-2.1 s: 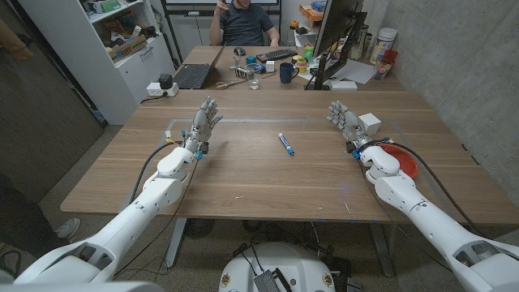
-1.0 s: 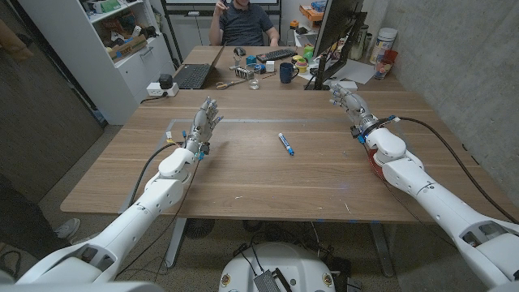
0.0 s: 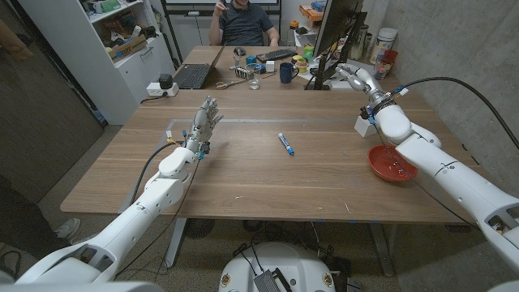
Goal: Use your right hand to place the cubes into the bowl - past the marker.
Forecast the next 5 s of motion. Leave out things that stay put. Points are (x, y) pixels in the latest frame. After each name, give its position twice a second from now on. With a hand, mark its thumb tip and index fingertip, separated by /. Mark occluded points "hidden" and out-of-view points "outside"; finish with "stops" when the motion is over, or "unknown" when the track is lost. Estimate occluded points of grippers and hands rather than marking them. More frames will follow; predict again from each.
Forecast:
right robot hand: (336, 78)/(337, 66) (344, 71)/(347, 60) (349, 71)/(357, 60) (351, 78)/(367, 64) (348, 88)/(367, 72) (349, 96)/(370, 83) (345, 103)/(371, 91) (343, 112)/(372, 99) (345, 118)/(373, 106) (349, 121)/(374, 110) (353, 123)/(375, 114)

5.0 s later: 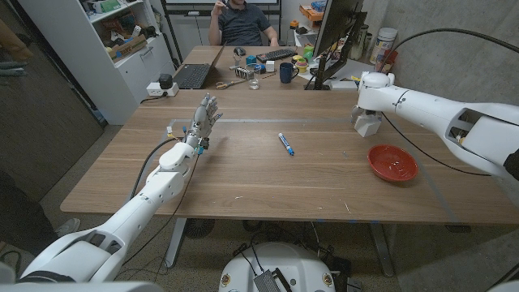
white cube: (367, 125) (364, 128) (363, 129) (364, 129) (364, 124) (364, 118) (364, 110) (365, 102) (367, 95) (369, 87) (372, 81)
right robot hand: (353, 123)/(375, 114) (354, 127)/(375, 119) (354, 127)/(375, 121) (354, 127)/(375, 121) (354, 122)/(375, 117) (354, 116)/(375, 110) (355, 112)/(374, 102) (356, 107)/(373, 93) (358, 100)/(374, 84) (360, 93)/(376, 74) (363, 86)/(378, 65)

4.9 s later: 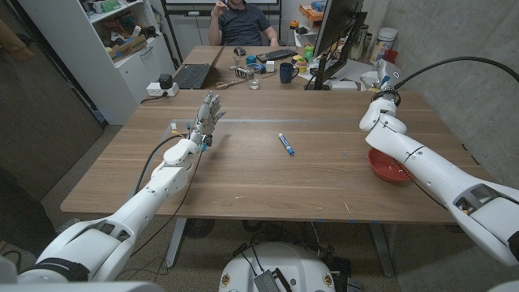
white cube: (371, 81) (377, 79) (384, 78) (391, 77) (398, 77) (404, 78) (409, 82) (409, 90) (408, 97) (405, 104) (400, 114)
left robot hand: (211, 92)/(218, 96) (212, 91)/(219, 95) (213, 91)/(221, 95) (216, 91)/(223, 95) (218, 91)/(225, 95) (218, 90)/(226, 94) stops
right robot hand: (362, 87)/(377, 66) (369, 85)/(383, 63) (376, 85)/(389, 62) (383, 86)/(396, 62) (390, 87)/(402, 62) (395, 91)/(408, 64) (398, 96)/(411, 68) (397, 103)/(411, 76) (395, 110)/(410, 84) (393, 115)/(409, 90) (390, 121)/(404, 99)

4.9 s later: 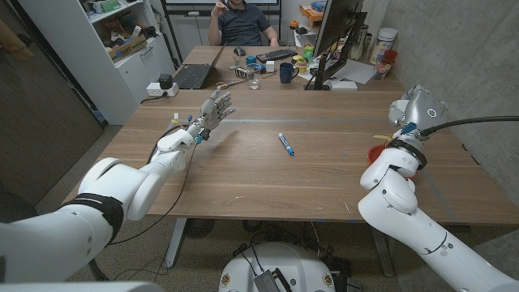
white cube: (401, 112) (396, 122) (391, 131) (389, 138) hidden hidden hidden hidden hidden hidden hidden
right robot hand: (391, 119)/(405, 97) (386, 127)/(401, 108) (381, 136)/(398, 120) (378, 141)/(397, 128) (377, 145)/(396, 134) (376, 149)/(396, 139) (375, 152)/(394, 144) stops

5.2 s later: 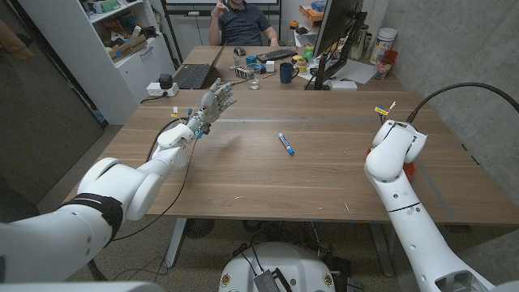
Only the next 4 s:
right robot hand: (372, 151)/(393, 148) (367, 143)/(394, 144) (367, 137)/(396, 135) (367, 131)/(398, 125) (368, 126)/(399, 114) (370, 121)/(400, 105) (373, 116)/(399, 98) (374, 108)/(400, 92) (375, 102)/(401, 84)

